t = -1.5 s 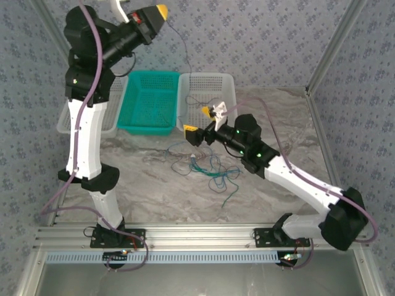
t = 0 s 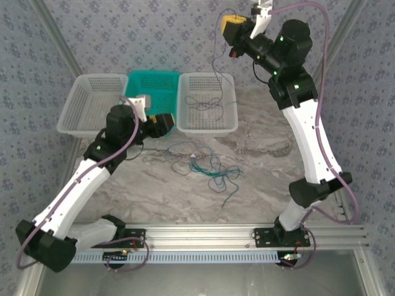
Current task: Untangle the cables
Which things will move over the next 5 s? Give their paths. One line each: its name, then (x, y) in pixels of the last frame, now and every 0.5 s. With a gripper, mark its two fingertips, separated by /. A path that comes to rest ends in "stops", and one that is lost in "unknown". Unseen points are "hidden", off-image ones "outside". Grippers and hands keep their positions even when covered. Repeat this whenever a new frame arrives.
purple cable: (219, 62) (213, 79) (207, 97) (204, 108) stops
purple cable: (207, 170) (207, 170) (207, 170) (207, 170) (207, 170) (207, 170) (210, 165) (211, 159) (209, 151) (212, 145) (223, 135)
blue cable: (215, 173) (215, 173) (215, 173) (215, 173) (215, 173) (215, 173) (212, 170) (208, 166) (206, 161) (206, 160) (213, 159)
robot's left gripper: (159, 118)/(172, 116) (142, 136)/(157, 135) (139, 144)/(155, 143) (142, 148)/(158, 146) (153, 151)/(167, 149) (160, 157)/(174, 153) (157, 152)/(172, 147) (154, 147)/(169, 142) (183, 148)/(194, 150) (200, 140)/(212, 143) (184, 159)/(194, 159)
robot's right gripper: (224, 20)/(225, 20) (217, 21)/(217, 21) (201, 92)/(214, 90) (215, 76)/(233, 75) (206, 116)/(221, 112) (209, 161)/(225, 153) (213, 154)/(213, 154) (205, 136)/(205, 135) (201, 124)/(202, 124) (201, 122)/(201, 122) (235, 102)/(235, 102)

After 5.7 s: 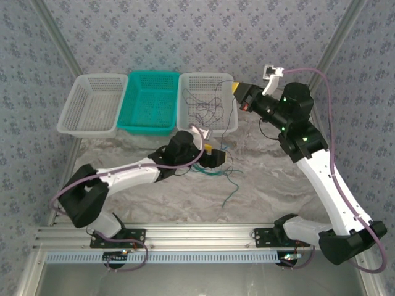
purple cable: (221, 122) (238, 102) (288, 88) (281, 75) (230, 65) (208, 107) stops
blue cable: (216, 158) (210, 154) (183, 169) (183, 172) (182, 172) (182, 172) (182, 172) (182, 172) (182, 167) (182, 148) (172, 126)
robot's left gripper: (212, 148)/(226, 154) (213, 160)/(213, 160) (178, 167)/(178, 167) (179, 155)/(193, 156) (161, 145)/(180, 148) (148, 152)/(168, 148) (158, 165)/(173, 156) (164, 179)/(171, 175) (170, 161)/(170, 161) (182, 126)/(182, 126) (149, 89)/(150, 89)
robot's right gripper: (234, 85)/(234, 85) (260, 70)/(261, 70) (313, 59)/(313, 60) (298, 34)/(298, 34) (240, 31)/(240, 31) (203, 88)/(214, 92) (215, 82)/(229, 81) (216, 123)/(232, 121) (206, 127)/(222, 123) (177, 152)/(186, 135) (183, 143)/(184, 142)

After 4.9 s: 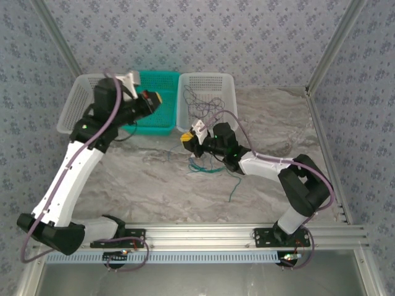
blue cable: (175, 128) (159, 116) (150, 97) (144, 88) (148, 102) (154, 112) (151, 100) (152, 104) (153, 109) stops
blue cable: (204, 167) (204, 167) (202, 166) (195, 163) (193, 162) (193, 162) (193, 162) (193, 162) (193, 162) (197, 164) (201, 166)
green cable: (221, 177) (221, 177) (221, 177) (211, 173) (209, 173) (209, 173) (209, 173) (209, 173) (209, 173) (212, 175) (216, 178)
green cable: (214, 168) (214, 168) (214, 168) (206, 165) (203, 164) (203, 164) (203, 164) (203, 164) (203, 164) (207, 167) (211, 169)
robot's left gripper: (160, 98)/(160, 98) (130, 75)/(130, 75) (120, 41)/(120, 41) (113, 27)/(113, 27) (119, 55)/(119, 55) (129, 82)/(129, 82) (138, 78)/(141, 77) (130, 90)/(140, 84) (147, 129)/(158, 126) (155, 160)/(166, 155) (155, 161)/(166, 156)
robot's right gripper: (181, 139)/(182, 137) (187, 151)/(188, 148) (190, 164)/(195, 156) (186, 163)/(193, 156) (188, 153)/(188, 153) (182, 135)/(182, 135) (161, 95)/(162, 95) (159, 105)/(168, 97) (189, 137)/(200, 129) (202, 161)/(215, 157) (214, 164)/(220, 163)

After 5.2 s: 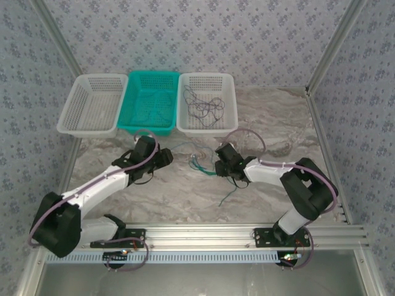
blue cable: (193, 151) (193, 151) (193, 151) (192, 149) (179, 134) (161, 112) (156, 104) stops
blue cable: (203, 167) (203, 167) (203, 167) (203, 167) (203, 167) (203, 167) (203, 167) (203, 167) (203, 167) (200, 168) (194, 165)
green cable: (218, 179) (218, 179) (218, 179) (218, 179) (218, 179) (218, 179) (218, 179) (218, 179) (217, 180) (213, 182) (208, 180)
green cable: (212, 170) (212, 170) (212, 170) (212, 170) (212, 170) (212, 170) (212, 170) (212, 170) (212, 170) (209, 171) (204, 170)
robot's left gripper: (157, 160)/(169, 156) (162, 157)/(172, 155) (168, 153)/(170, 153) (165, 160)/(165, 160) (159, 128)/(159, 128) (138, 81)/(139, 81) (136, 79)/(143, 79) (141, 82)/(158, 80) (161, 134)/(178, 133) (161, 136)/(180, 131) (174, 143)/(186, 139)
robot's right gripper: (219, 167)/(227, 166) (214, 154)/(226, 153) (215, 154)/(228, 152) (216, 153)/(228, 152) (216, 151)/(228, 149) (223, 145)/(237, 144) (226, 144)/(241, 144) (223, 150)/(238, 149) (204, 170)/(217, 165) (199, 171)/(199, 171) (194, 167)/(194, 166)

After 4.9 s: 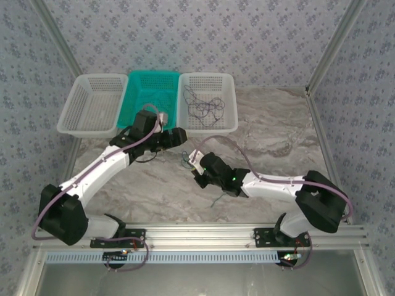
blue cable: (194, 165) (194, 162) (195, 157) (196, 130) (199, 135) (199, 136) (171, 110) (147, 104) (148, 115) stops
green cable: (209, 181) (208, 177) (206, 174) (210, 143) (211, 150) (210, 161) (213, 167) (215, 169) (215, 166) (213, 159) (211, 152)
green cable: (204, 171) (204, 168) (204, 166) (210, 146) (213, 156) (215, 164) (221, 172) (226, 177) (229, 179) (228, 174) (227, 169)
robot's left gripper: (170, 142)/(185, 137) (185, 149)/(188, 147) (186, 145)/(186, 145) (182, 113)/(182, 112) (187, 121)/(187, 121) (189, 122)/(189, 122) (151, 87)/(152, 87) (138, 84)/(139, 84) (138, 86)/(147, 80) (172, 112)/(185, 113) (170, 128)/(184, 130)
robot's right gripper: (195, 168)/(195, 168) (195, 165)/(195, 165) (197, 162)/(198, 162) (210, 174)/(214, 171) (199, 143)/(212, 133) (199, 140)/(201, 138) (217, 158)/(222, 156) (218, 152)/(230, 146) (227, 156)/(242, 151) (222, 175)/(233, 170) (224, 169)/(224, 169)

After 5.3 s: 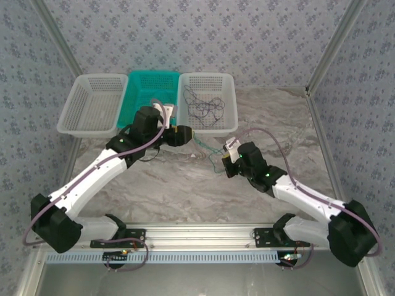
green cable: (210, 148) (214, 130) (211, 128) (203, 131) (195, 133) (186, 142) (184, 143) (184, 146) (157, 140) (121, 125) (99, 114)
green cable: (226, 166) (233, 179) stops
robot's left gripper: (178, 129)/(191, 131) (192, 129)/(203, 129) (205, 129)/(209, 128) (202, 128)/(203, 128) (163, 126)/(164, 126) (136, 122)/(136, 122) (161, 119)/(174, 124) (186, 137)/(192, 141) (175, 131)/(175, 131) (107, 89)/(108, 89) (86, 91)/(97, 86)
robot's right gripper: (224, 158)/(224, 158) (225, 148)/(225, 148) (219, 146)/(219, 146) (220, 146)/(220, 146) (229, 146)/(229, 146) (220, 149)/(220, 149) (207, 145)/(207, 145) (206, 139)/(206, 139) (209, 137)/(216, 133) (213, 137)/(222, 132) (216, 137)/(225, 132)

